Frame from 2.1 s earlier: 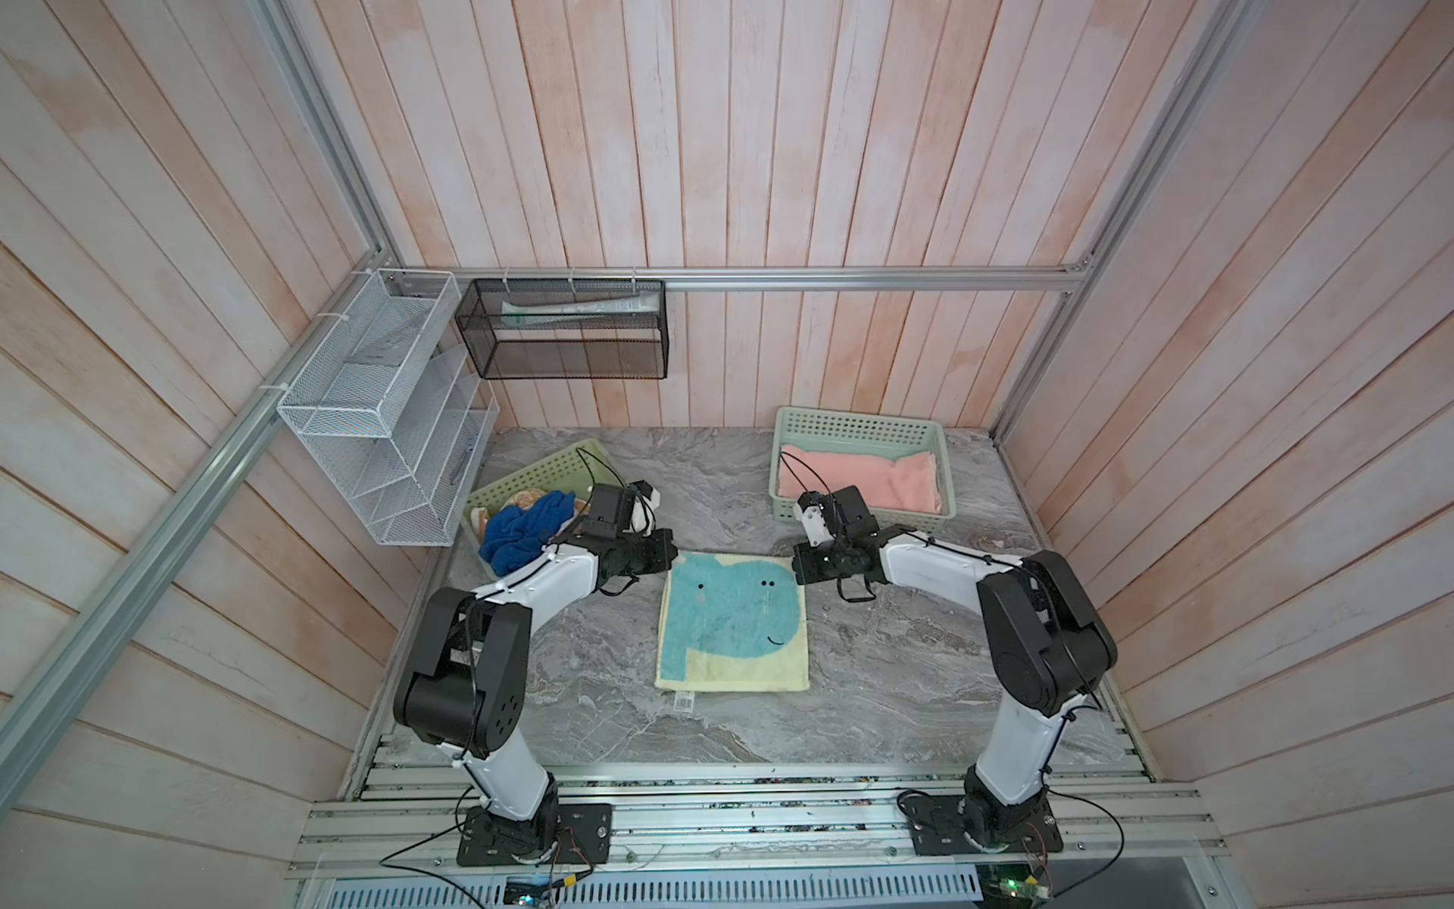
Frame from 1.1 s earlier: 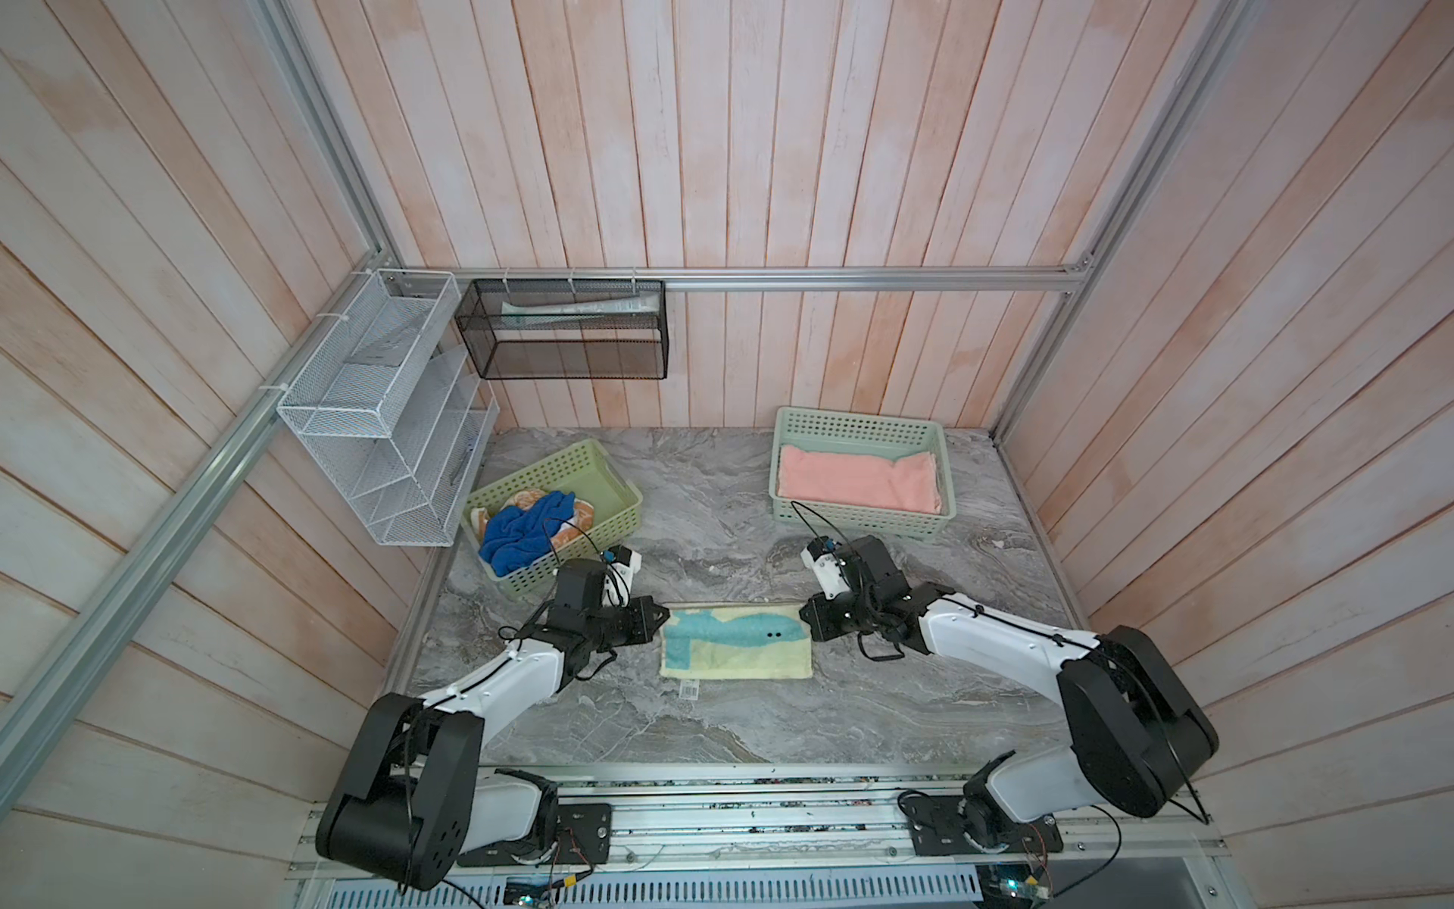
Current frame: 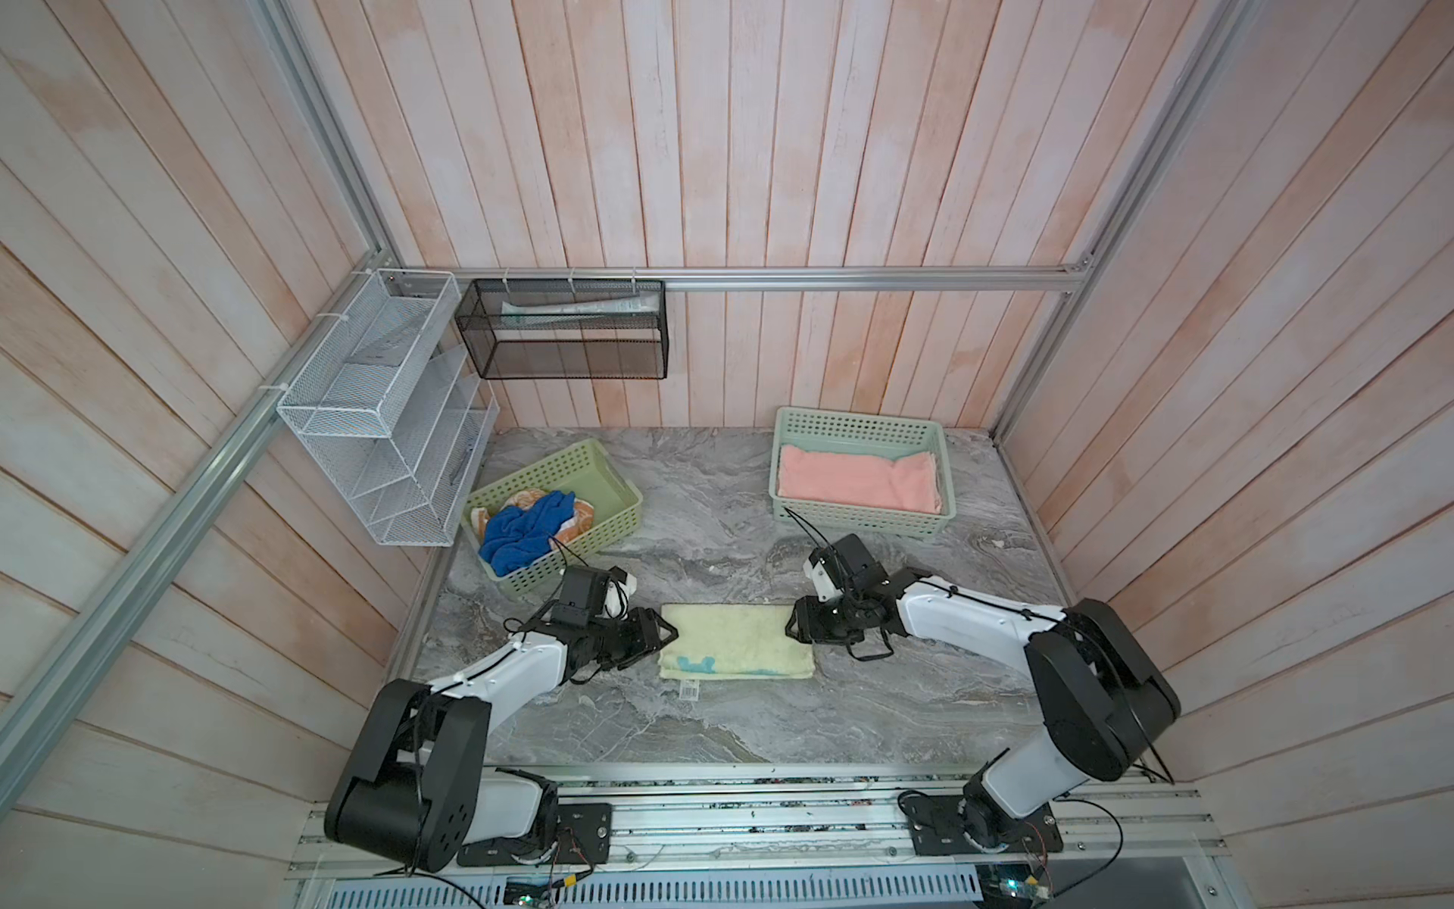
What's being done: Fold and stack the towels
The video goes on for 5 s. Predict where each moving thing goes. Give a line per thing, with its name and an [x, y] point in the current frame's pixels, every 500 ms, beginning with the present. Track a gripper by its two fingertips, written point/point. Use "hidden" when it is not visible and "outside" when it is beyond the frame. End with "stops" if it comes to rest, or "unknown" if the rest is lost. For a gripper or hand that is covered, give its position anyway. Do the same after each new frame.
yellow and teal towel: [736, 641] [729, 641] [727, 641] [732, 527] [797, 465] [841, 474] stops
blue towel: [525, 529] [525, 529] [525, 529] [525, 529] [525, 529] [525, 529] [525, 529] [524, 531] [539, 518] [620, 437] [669, 484]
left gripper: [675, 641]/[677, 629] [677, 643]/[677, 634] [670, 629]/[670, 620] [644, 615]/[644, 606] [632, 613]/[632, 604] [630, 614]/[630, 604] [595, 562]/[599, 554] [558, 514]/[564, 508] [564, 500]/[568, 495] [624, 396]/[627, 389] [672, 433]/[676, 429]
right gripper: [786, 634]/[788, 625] [772, 632]/[775, 625] [775, 636]/[775, 627] [770, 504]/[769, 494] [836, 453]/[836, 444] [883, 473]/[882, 460] [863, 477]/[860, 457] [833, 488]/[828, 464] [822, 501]/[818, 482] [819, 485]/[818, 470] [816, 529]/[815, 516]

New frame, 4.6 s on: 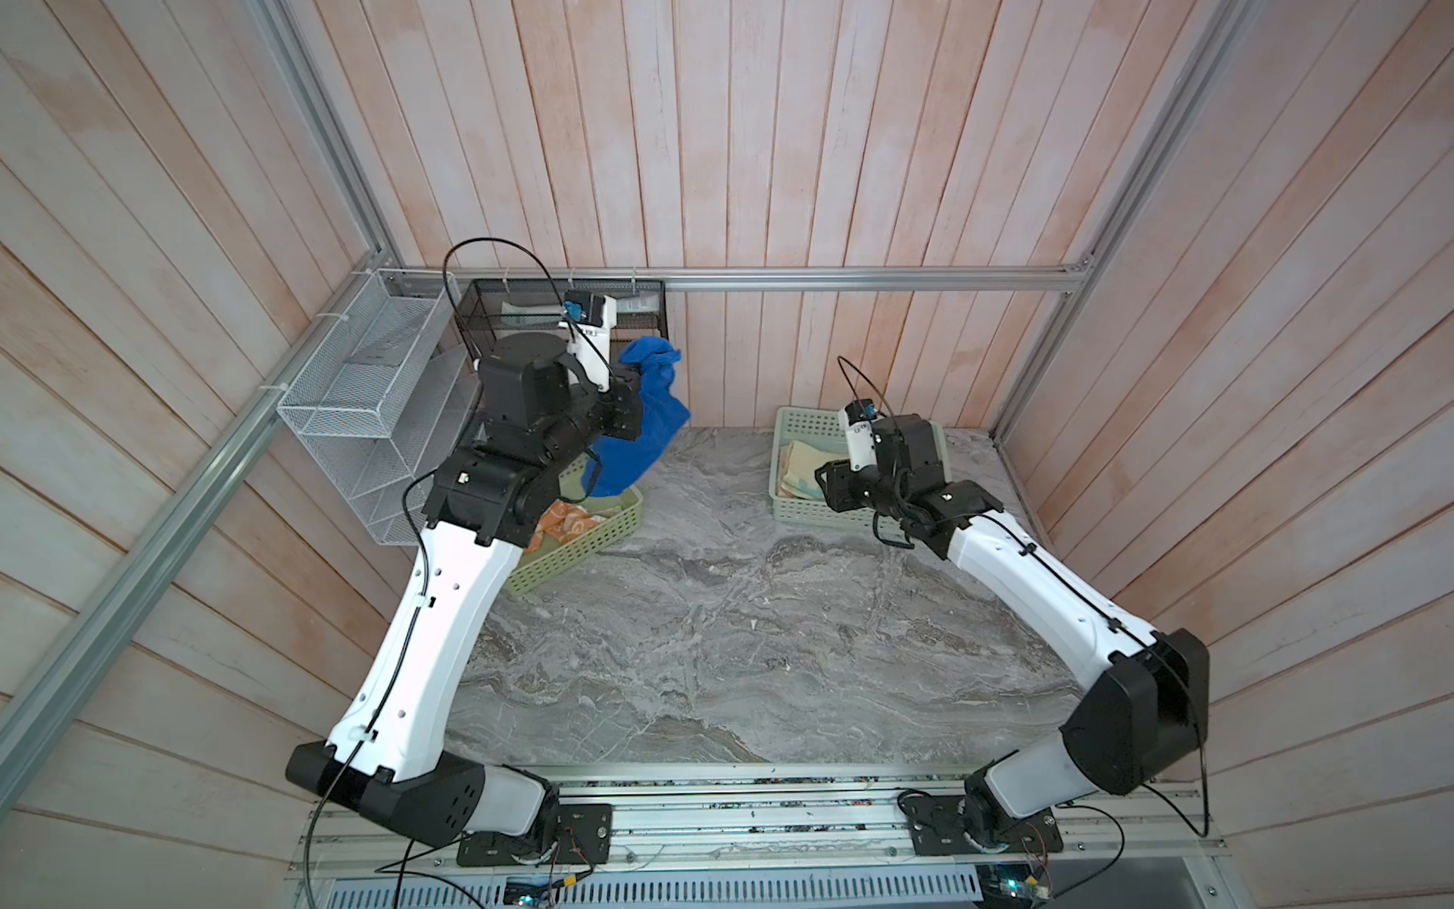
blue towel: [636, 420] [677, 500] [717, 579] [749, 638] [747, 610] [745, 592] [745, 607] [746, 623] stops
left gripper: [636, 375]/[638, 368] [681, 448]/[686, 444] [725, 521]/[733, 519] [758, 570]/[766, 569] [740, 522]/[744, 519] [682, 513]/[683, 505] [655, 564]/[655, 550] [654, 605]/[653, 589] [657, 609]/[655, 598] [649, 597]/[646, 586] [637, 591]/[634, 582]
right gripper: [818, 482]/[818, 468] [815, 540]/[815, 528] [813, 599]/[811, 588] [809, 642]/[807, 634] [797, 627]/[797, 620] [813, 627]/[813, 619] [805, 614]/[805, 604] [762, 589]/[761, 578] [694, 568]/[689, 558] [683, 580]/[676, 570] [685, 586]/[678, 575]

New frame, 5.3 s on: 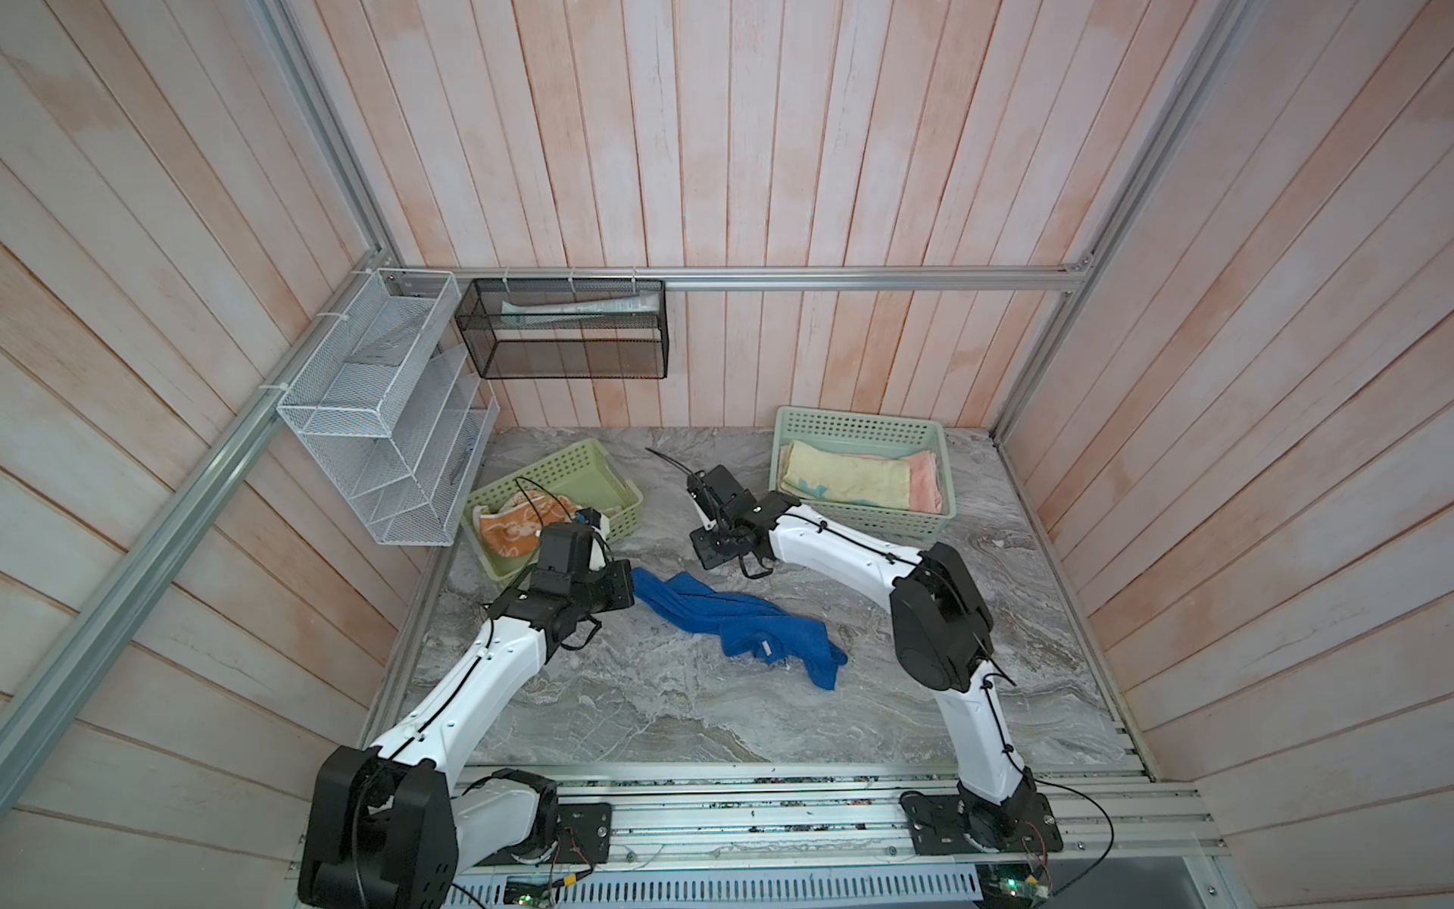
blue towel: [748, 625] [745, 627] [741, 627] [732, 579] [739, 520] [733, 496] [720, 519] [748, 520] [742, 457] [726, 448] [750, 530]
left gripper: [632, 577]/[629, 568] [634, 604]/[632, 595] [625, 611]/[622, 602] [633, 536]/[631, 529] [647, 449]/[644, 442] [599, 379]/[592, 372] [580, 351]/[575, 343] [630, 369]/[627, 362] [620, 337]/[616, 331] [560, 265]/[554, 258] [613, 334]/[608, 327]
right gripper: [702, 566]/[693, 548] [686, 589]/[677, 579] [661, 602]/[652, 593] [709, 502]/[707, 494] [803, 423]/[806, 416] [867, 396]/[874, 389] [852, 333]/[858, 324] [829, 344]/[833, 336] [873, 332]/[878, 325] [901, 302]/[907, 295] [860, 313]/[864, 306]

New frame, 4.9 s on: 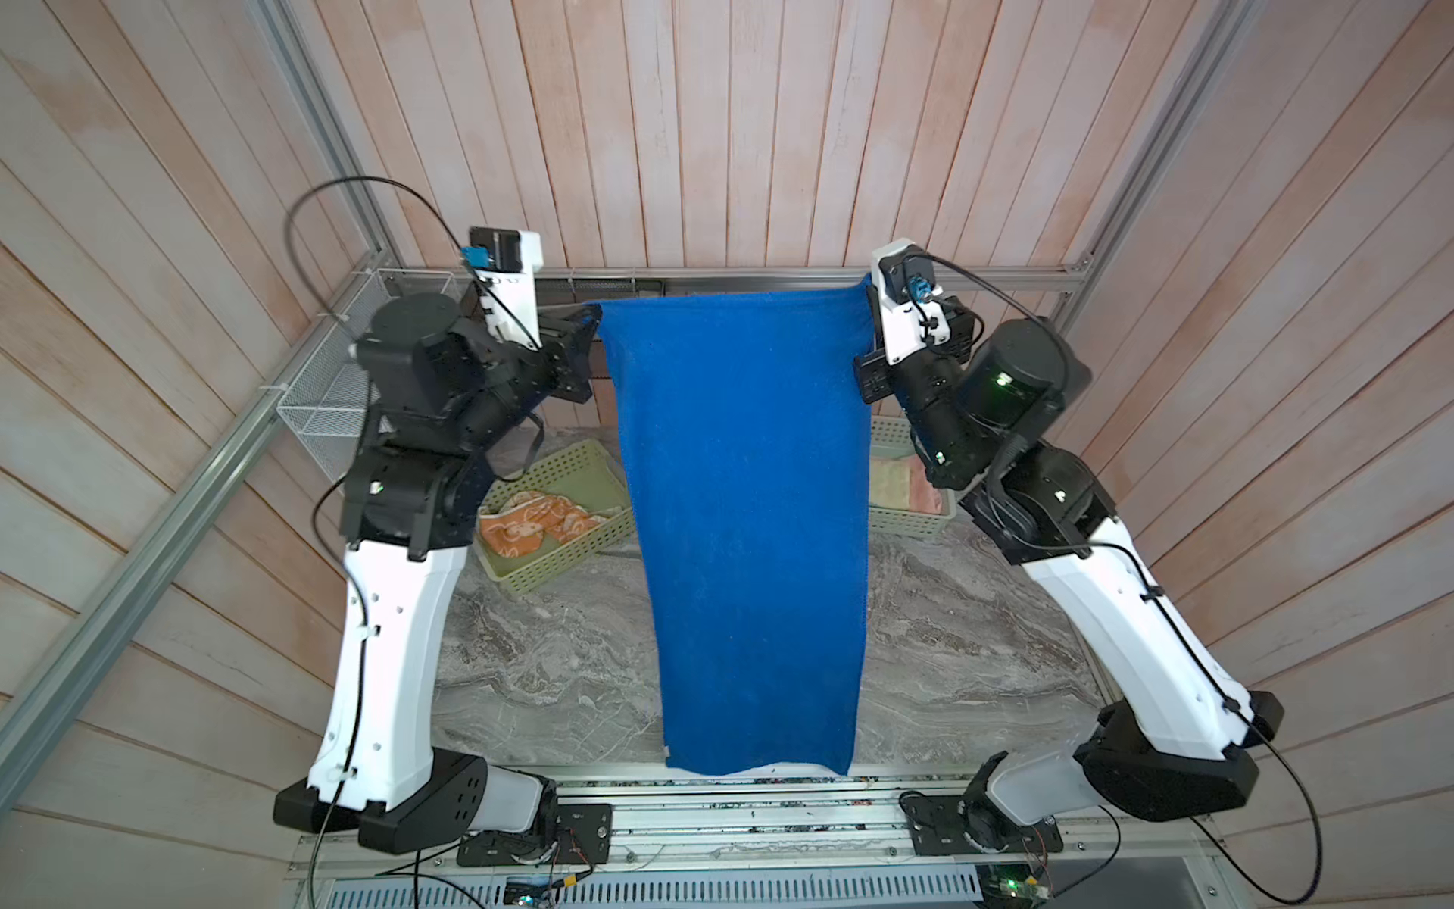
blue towel: [748, 520] [759, 568] [765, 608] [766, 627] [741, 628] [730, 633] [732, 648] [731, 648] [730, 652] [729, 639] [729, 634]
left gripper: [602, 314]/[597, 307] [655, 414]/[652, 407] [680, 494]/[680, 489] [684, 593]/[682, 586] [657, 595]/[654, 589] [645, 588]/[643, 581] [654, 662]/[652, 655] [654, 644]/[651, 637] [662, 681]/[660, 674] [660, 676]/[658, 668] [655, 670]/[655, 661]
right gripper: [868, 291]/[872, 284] [828, 401]/[831, 394] [820, 486]/[822, 479] [820, 593]/[821, 586] [793, 596]/[793, 589] [787, 571]/[788, 564] [805, 642]/[806, 635] [800, 626]/[802, 619] [800, 655]/[802, 649] stops

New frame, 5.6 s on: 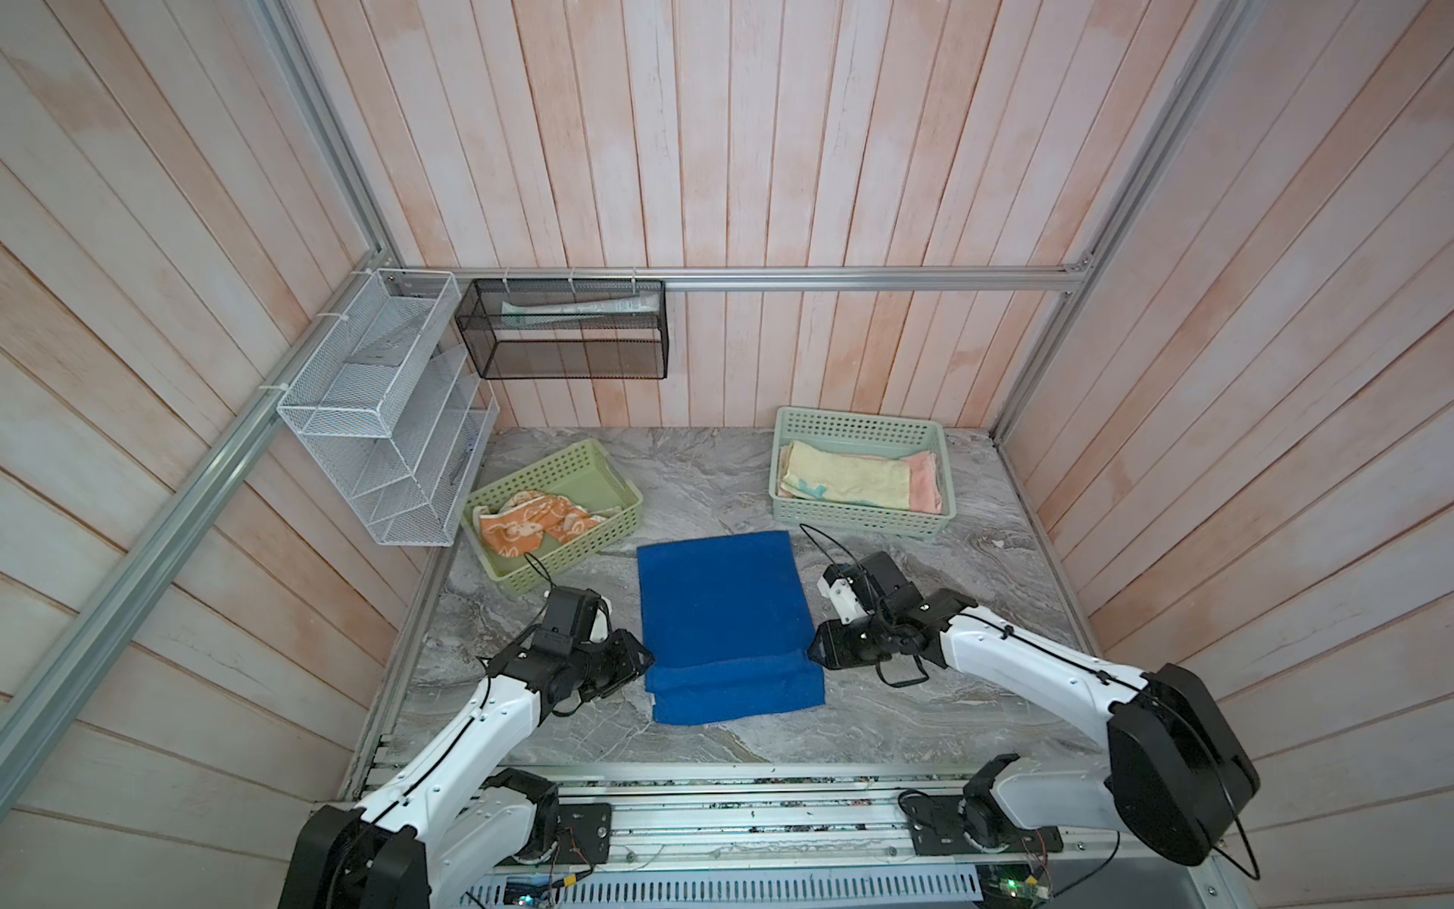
left gripper: [650, 664]/[650, 652] [672, 641]/[672, 632] [679, 727]/[688, 716] [661, 695]/[668, 684] [674, 658]/[678, 648] [680, 660]/[684, 651] [681, 689]/[688, 680] [670, 733]/[677, 723] [682, 693]/[691, 684] [685, 702]/[692, 693] [670, 733]/[678, 724]
right gripper: [809, 659]/[811, 648] [800, 648]/[797, 639] [825, 700]/[827, 689] [791, 661]/[791, 652] [727, 692]/[726, 683] [723, 687]/[722, 678] [759, 658]/[759, 649] [769, 694]/[769, 685] [772, 710]/[772, 701] [732, 677]/[732, 668] [701, 674]/[699, 666]

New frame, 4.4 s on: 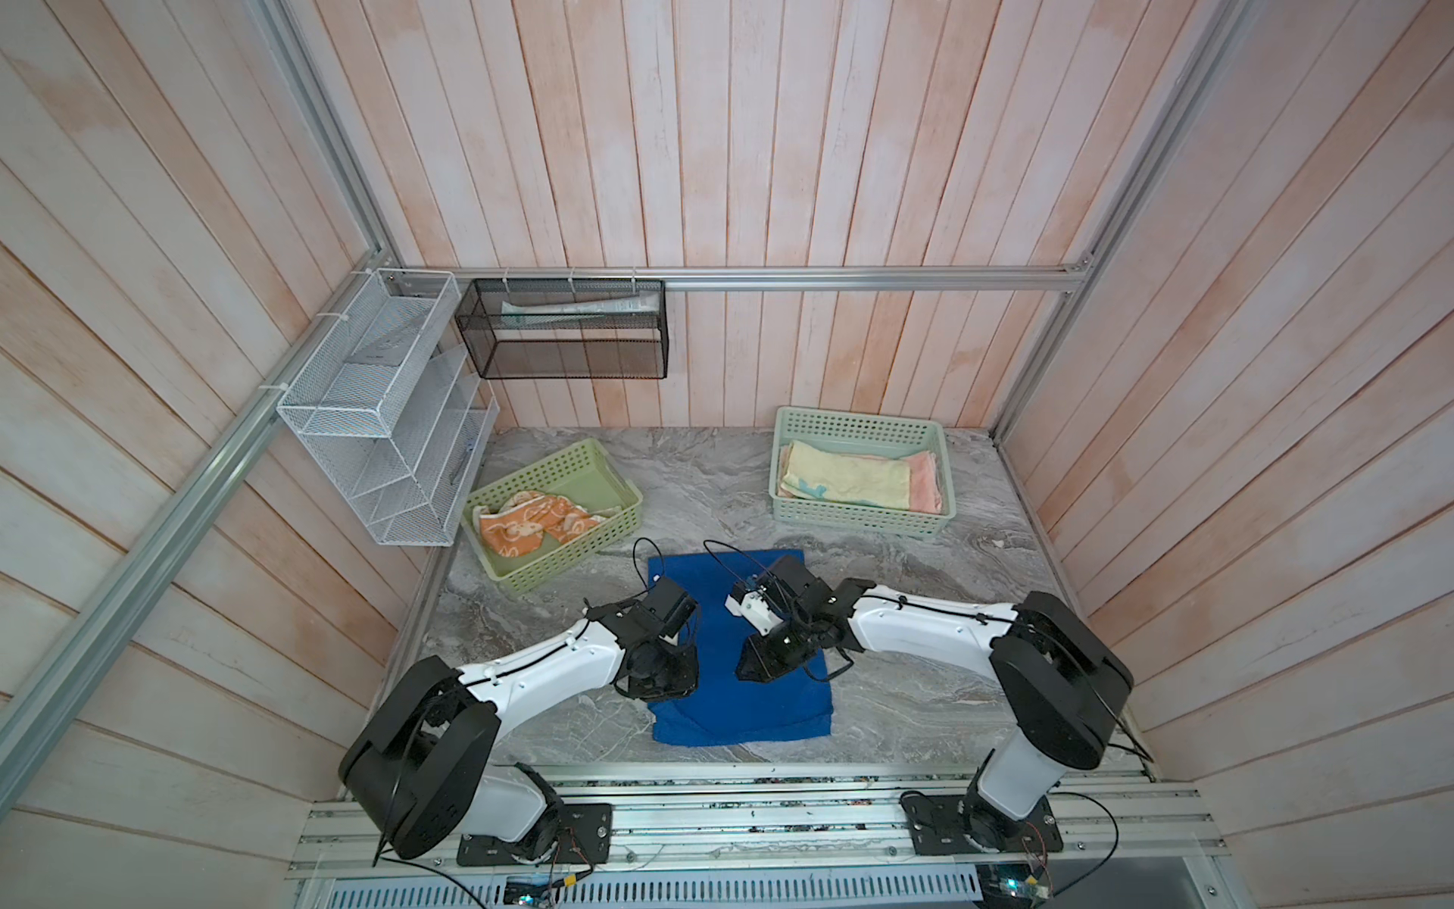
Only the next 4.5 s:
left gripper: [688, 695]/[695, 686] [673, 727]/[681, 718] [664, 730]/[673, 720] [665, 704]/[674, 693] [659, 679]/[668, 670] [647, 577]/[652, 561] [652, 564]/[661, 552] [658, 554]/[660, 548] [655, 543]/[656, 538] [650, 575]/[649, 569]
right gripper: [738, 677]/[738, 668] [707, 674]/[706, 667] [692, 675]/[690, 668] [706, 664]/[704, 655] [761, 586]/[759, 577] [802, 570]/[800, 557] [791, 559]/[786, 550] [797, 555]/[795, 548] [801, 540]/[800, 533] [805, 575]/[805, 568]

